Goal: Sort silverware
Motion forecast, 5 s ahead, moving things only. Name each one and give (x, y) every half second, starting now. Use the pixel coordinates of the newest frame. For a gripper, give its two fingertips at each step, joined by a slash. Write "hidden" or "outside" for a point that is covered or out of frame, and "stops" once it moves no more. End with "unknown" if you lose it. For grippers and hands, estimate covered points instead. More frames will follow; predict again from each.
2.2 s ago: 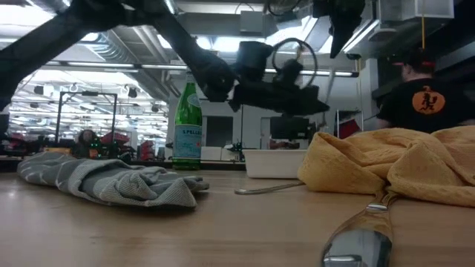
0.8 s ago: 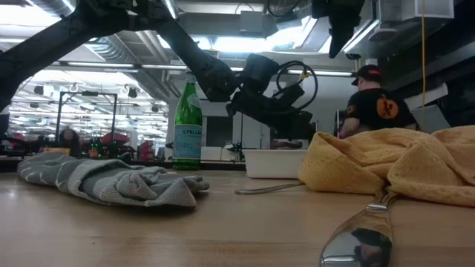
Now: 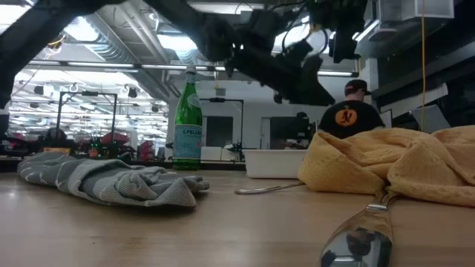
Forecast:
silver fork: hidden hidden hidden hidden hidden hidden hidden hidden hidden (292, 48) (310, 71)
robot's left gripper: (329, 104)/(333, 103) (292, 96)/(295, 93) (253, 97)/(254, 92) (245, 54)/(249, 47) (242, 38)/(250, 29) (237, 26)/(247, 15) (239, 26)/(248, 16) (236, 22)/(245, 12) outside outside outside
robot's right gripper: (341, 48)/(340, 58) (372, 12)/(361, 29) outside outside outside outside outside outside outside (357, 67)/(354, 68) (329, 70)/(328, 70)

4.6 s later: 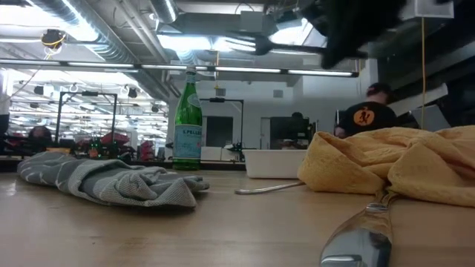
silver fork: (292, 48) (315, 77) (322, 106) hidden hidden hidden hidden hidden hidden hidden hidden
robot's left gripper: outside outside (186, 17)/(187, 13) (192, 60)/(194, 56) (197, 73)/(199, 68) (192, 88)/(194, 83) (191, 89)/(194, 84) (189, 68)/(191, 62) (170, 49)/(171, 44) (167, 57)/(168, 51) (167, 55)/(167, 48)
robot's right gripper: (332, 60)/(330, 60) (337, 74)/(337, 74) (342, 98)/(342, 98) (341, 134)/(341, 134) (345, 148)/(345, 148) (345, 157)/(345, 157) (354, 158)/(353, 157) (370, 153)/(367, 152) (352, 126)/(349, 126) (345, 99)/(339, 104) (367, 36)/(345, 48)

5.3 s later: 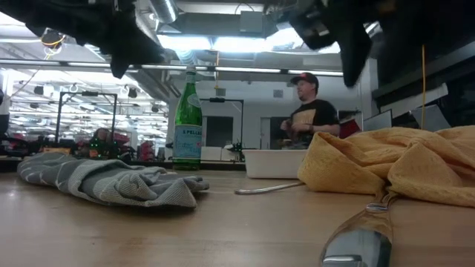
silver table knife: (366, 229) (366, 229) (366, 229) (377, 229) (325, 226) (294, 208) (250, 142) (250, 109) (283, 113) (304, 113) (316, 112)
robot's left gripper: (164, 60)/(165, 53) (158, 72)/(159, 66) (158, 72)/(159, 66) (155, 78)/(155, 72) stops
robot's right gripper: (384, 66)/(352, 72) (400, 159)/(359, 156) (411, 204)/(368, 197) (400, 218)/(372, 212) (386, 211)/(370, 208) (364, 198)/(350, 195) (323, 139)/(311, 140) (291, 99)/(284, 100) (309, 100)/(305, 100) (326, 111)/(323, 111) (337, 112)/(335, 113)

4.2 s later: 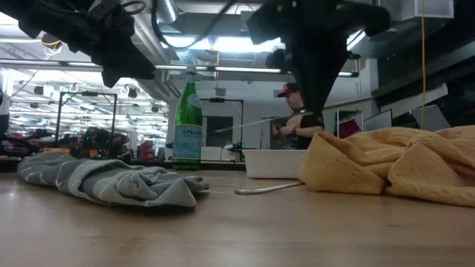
silver table knife: (296, 114) (309, 113) (322, 112) (344, 112) (388, 118) (383, 119) (364, 130) hidden hidden hidden hidden
robot's left gripper: (155, 78)/(155, 72) (155, 77)/(155, 72) (155, 77)/(155, 72) (155, 77)/(155, 72) (155, 77)/(155, 72) (155, 78)/(155, 72) (155, 78)/(155, 72) (146, 50)/(145, 45) (131, 46)/(130, 41) (123, 66)/(121, 60) (122, 83)/(121, 77)
robot's right gripper: (319, 106)/(315, 107) (333, 112)/(330, 112) (335, 111)/(333, 112) (355, 106)/(353, 107) (407, 121)/(404, 122) (389, 114)/(387, 115) (366, 132)/(365, 133) (370, 153)/(368, 153) (375, 139)/(371, 139) (334, 99)/(330, 103) (295, 76)/(287, 83)

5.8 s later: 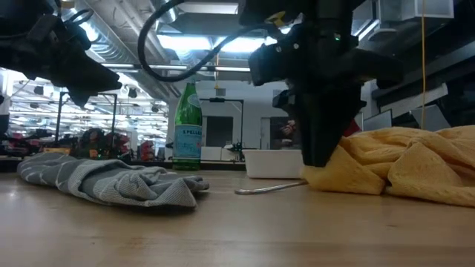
yellow cloth: (393, 164) (395, 165) (397, 160) (399, 154) (408, 154) (414, 157) (414, 156) (409, 149) (407, 146) stops
robot's left gripper: (121, 87)/(119, 81) (121, 88)/(119, 82) (121, 88)/(119, 82) (128, 65)/(126, 55) (136, 56)/(134, 47) (136, 58)/(134, 51) (128, 77)/(126, 71) (128, 75)/(125, 70) (127, 81)/(124, 75) stops
robot's right gripper: (318, 160)/(309, 159) (349, 186)/(339, 182) (351, 146)/(350, 146) (371, 88)/(371, 88) (468, 111)/(468, 111) outside outside (455, 102)/(439, 106) (340, 87)/(330, 94) (320, 139)/(308, 138) (314, 175)/(305, 173)

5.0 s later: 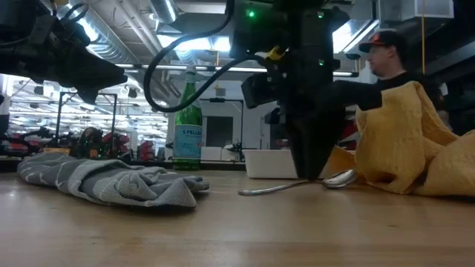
silver spoon: (300, 183) (302, 184) (310, 179) (318, 173) (286, 140) (229, 88) (172, 36) (174, 37) (175, 38) (175, 40) (173, 43)
robot's left gripper: (127, 82)/(124, 76) (127, 82)/(124, 76) (127, 82)/(124, 76) (127, 82)/(124, 76) (127, 82)/(124, 76) (126, 83)/(125, 74) (132, 69)/(131, 59) (141, 44)/(140, 35) (163, 39)/(164, 31) (172, 42)/(174, 35) (169, 48)/(171, 42)
robot's right gripper: (314, 175)/(305, 173) (325, 175)/(315, 175) (329, 189)/(319, 188) (324, 186)/(323, 186) (301, 117)/(300, 117) (219, 83)/(220, 83) (166, 32)/(167, 33) (178, 29)/(178, 30) stops

